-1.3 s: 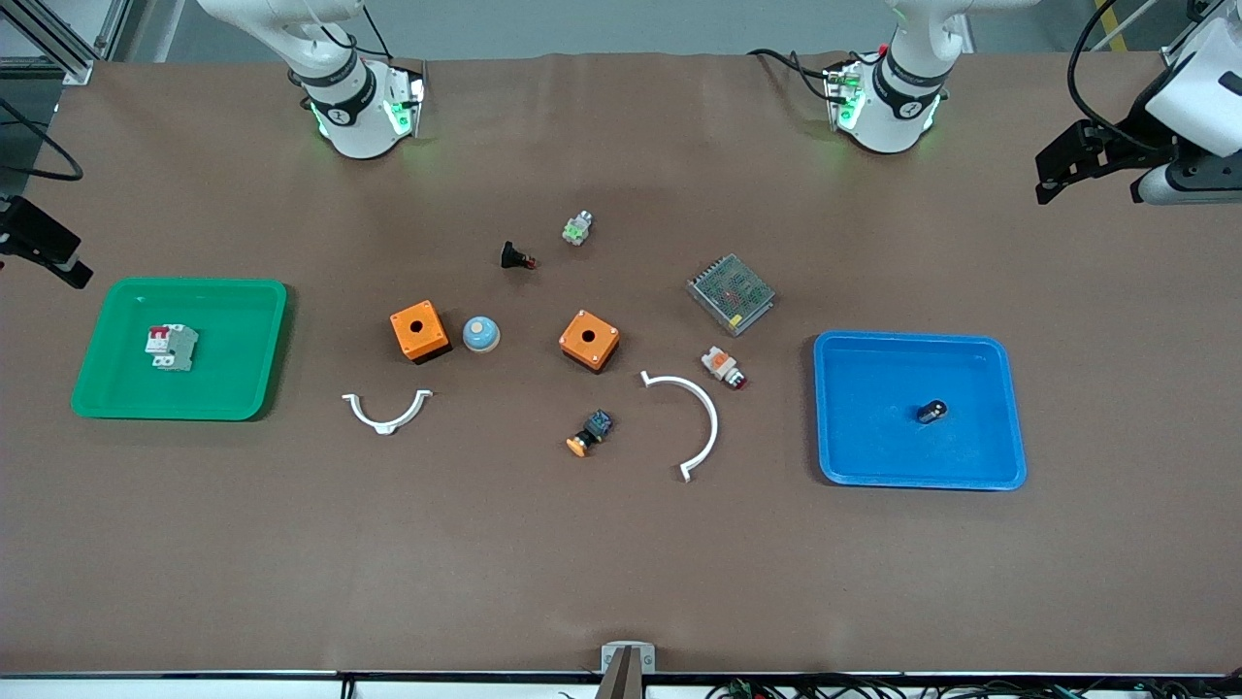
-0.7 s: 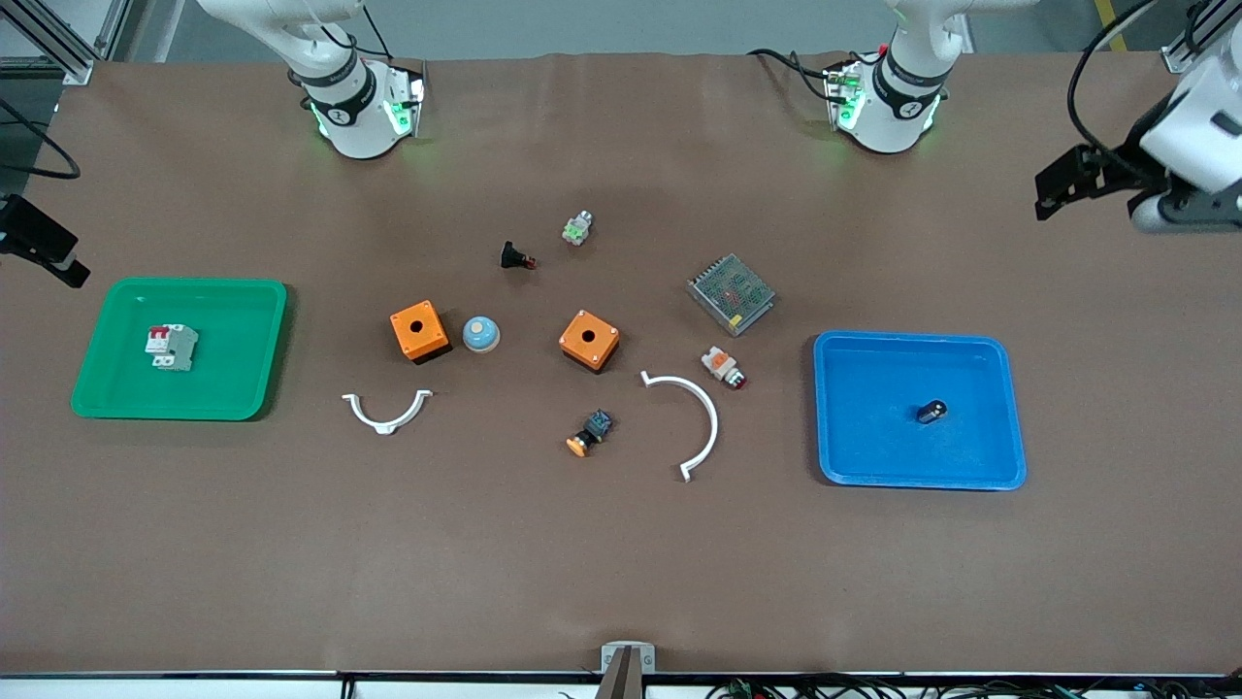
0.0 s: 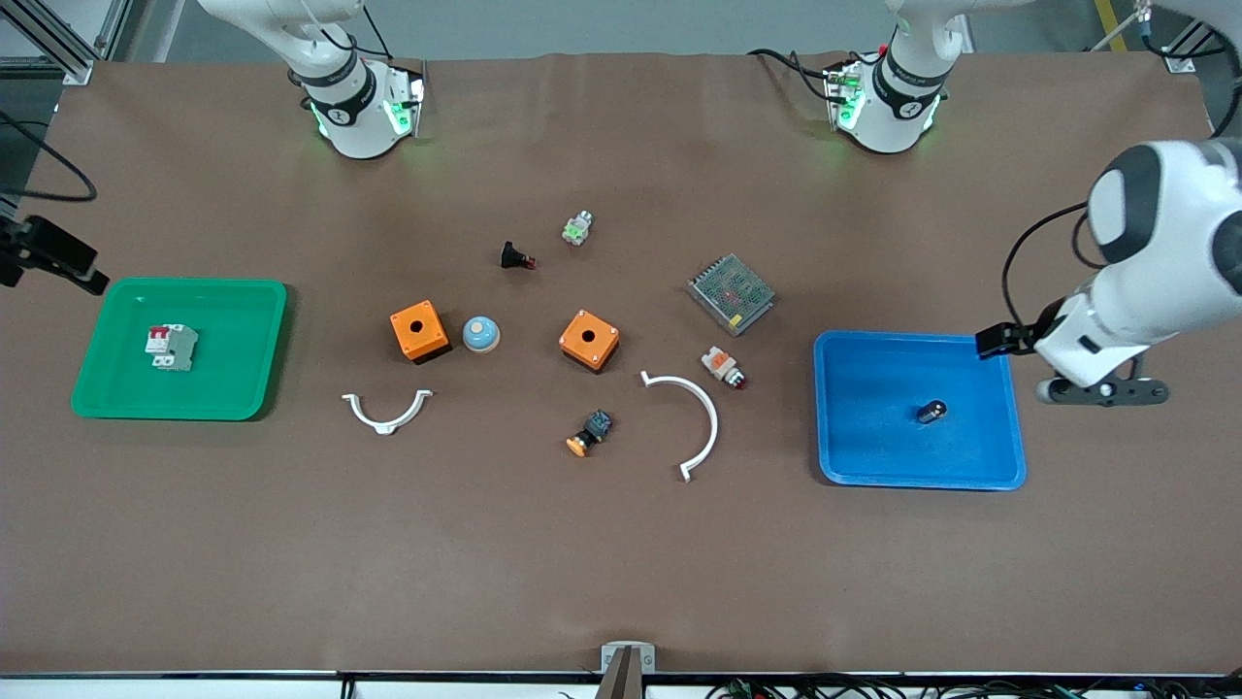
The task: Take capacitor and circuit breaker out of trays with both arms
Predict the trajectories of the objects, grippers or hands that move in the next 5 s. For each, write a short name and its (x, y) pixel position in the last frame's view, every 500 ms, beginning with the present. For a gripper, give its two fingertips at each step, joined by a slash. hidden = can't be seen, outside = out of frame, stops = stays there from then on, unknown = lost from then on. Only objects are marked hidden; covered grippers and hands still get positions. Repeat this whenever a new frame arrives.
white and red circuit breaker: (171, 348) (171, 348) (171, 348) (171, 348) (171, 348) (171, 348) (161, 347) (163, 349) (263, 360) (441, 381) (463, 406)
robot's left gripper: (983, 355)/(1048, 355) (934, 383)/(984, 384) (922, 396)/(959, 397) (922, 405)/(951, 406) (925, 414)/(943, 415) (886, 410)/(906, 410) (772, 367)/(791, 364) (707, 334)/(725, 329) (673, 317)/(690, 311) (646, 320)/(663, 313) (640, 319)/(656, 312)
robot's right gripper: (21, 280)/(101, 289) (20, 333)/(85, 335) (37, 340)/(92, 341) (111, 336)/(159, 338) (128, 334)/(175, 336) (148, 336)/(181, 336) (155, 336)/(175, 337) (103, 331)/(126, 330) (245, 353)/(271, 355) (442, 353)/(465, 358) (455, 391)/(476, 396)

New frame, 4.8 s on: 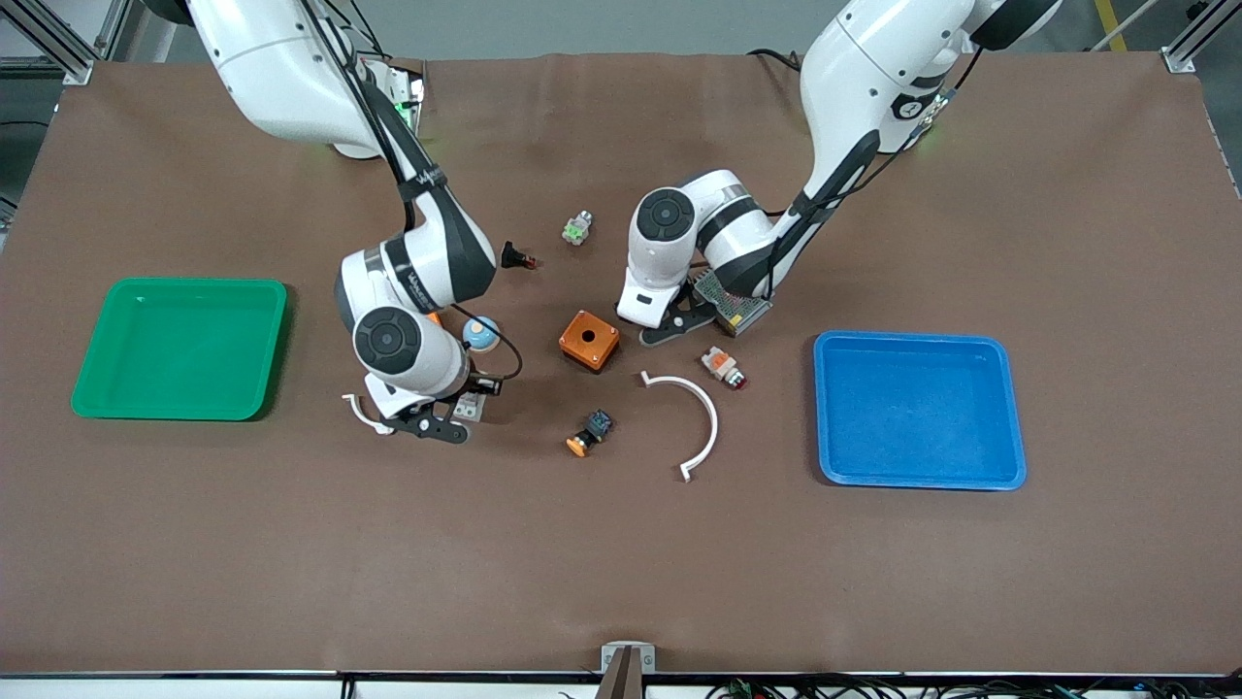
robot's left gripper: (641, 320)/(657, 313) (639, 320)/(661, 310) (635, 348)/(680, 324) (715, 377)/(767, 350) (835, 397)/(900, 373) (945, 373)/(1021, 354) (1008, 298)/(1091, 290) (1014, 252)/(1096, 244) (1018, 248)/(1101, 240) (1011, 245)/(1095, 238) (1021, 237)/(1107, 239)
robot's right gripper: (460, 381)/(482, 386) (444, 401)/(465, 407) (447, 403)/(468, 408) (442, 406)/(464, 409) (410, 380)/(464, 389) (268, 275)/(333, 286) (123, 254)/(191, 261) (48, 250)/(125, 255) stops

